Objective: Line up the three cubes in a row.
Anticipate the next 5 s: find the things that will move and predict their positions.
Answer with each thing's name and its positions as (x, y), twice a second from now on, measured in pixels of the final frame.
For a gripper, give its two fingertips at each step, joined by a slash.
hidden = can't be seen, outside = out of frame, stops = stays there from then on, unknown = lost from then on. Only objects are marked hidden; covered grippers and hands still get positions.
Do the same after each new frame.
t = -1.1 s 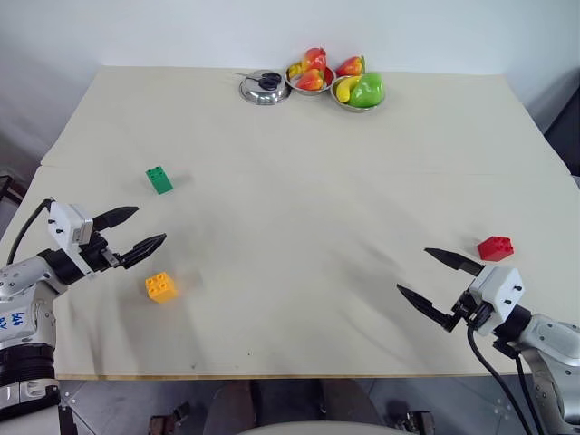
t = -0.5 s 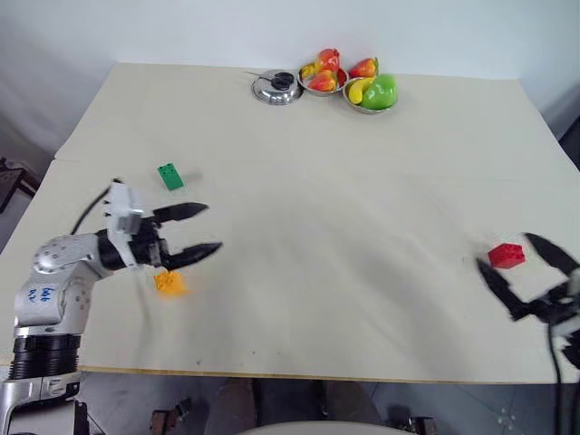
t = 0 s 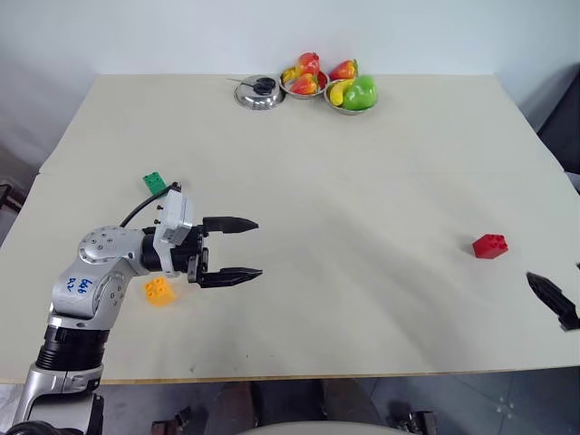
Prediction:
red cube: (489, 247) (468, 248) (437, 249) (406, 250) (379, 252) (372, 251) (377, 253) (383, 255) (392, 257) stops
green cube: (156, 185) (159, 181) (160, 180) (161, 178) (148, 183) (147, 183) (155, 181) (165, 177) (174, 174) (177, 174) (195, 175)
orange cube: (159, 292) (161, 290) (162, 289) (163, 287) (154, 293) (152, 293) (158, 290) (166, 285) (173, 282) stops
left gripper: (259, 226)/(263, 271) (254, 223)/(259, 268) (249, 220)/(256, 265) (245, 217)/(253, 261) (245, 219)/(252, 262) (230, 219)/(240, 262) (147, 233)/(171, 262) (63, 231)/(103, 241) (118, 180)/(152, 194) (158, 167)/(185, 182) (187, 172)/(202, 183)
right gripper: (576, 264)/(527, 272) (511, 245)/(477, 258) (457, 242)/(438, 260) (403, 239)/(398, 261) (375, 240)/(375, 263) (369, 221)/(372, 258) (382, 216)/(379, 263) (394, 223)/(381, 270) (389, 217)/(374, 265) (387, 215)/(371, 263) (397, 216)/(376, 263)

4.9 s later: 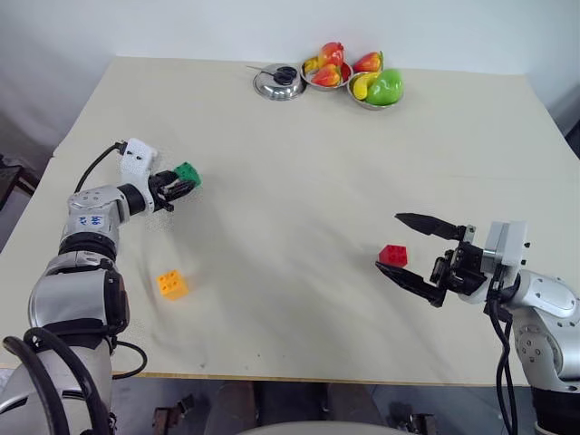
red cube: (392, 257) (401, 259) (398, 258) (397, 257) (398, 258) (399, 259) (396, 258) (397, 260) (403, 261) (406, 263) (410, 264)
green cube: (187, 176) (227, 169) (330, 239) (348, 249) (337, 251) (334, 253) (331, 254) (332, 255) (337, 257) (340, 257) (343, 257)
orange cube: (172, 285) (180, 281) hidden (180, 280) (182, 281) hidden (180, 280) (180, 281) (193, 275) (235, 248) (273, 245)
left gripper: (179, 174)/(195, 183) (218, 164)/(229, 180) (325, 228)/(327, 248) (344, 239)/(344, 258) (332, 241)/(333, 259) (328, 230)/(329, 264) (255, 182)/(255, 229) (121, 242)/(139, 276) (186, 252)/(200, 286) (239, 234)/(246, 259) (282, 236)/(282, 256)
right gripper: (394, 216)/(374, 262) (406, 218)/(384, 266) (454, 247)/(429, 293) (480, 283)/(453, 328) (488, 280)/(458, 324) (478, 273)/(450, 316) (433, 263)/(414, 312) (383, 264)/(377, 324) (388, 273)/(383, 330) (418, 275)/(406, 326) (426, 278)/(408, 326)

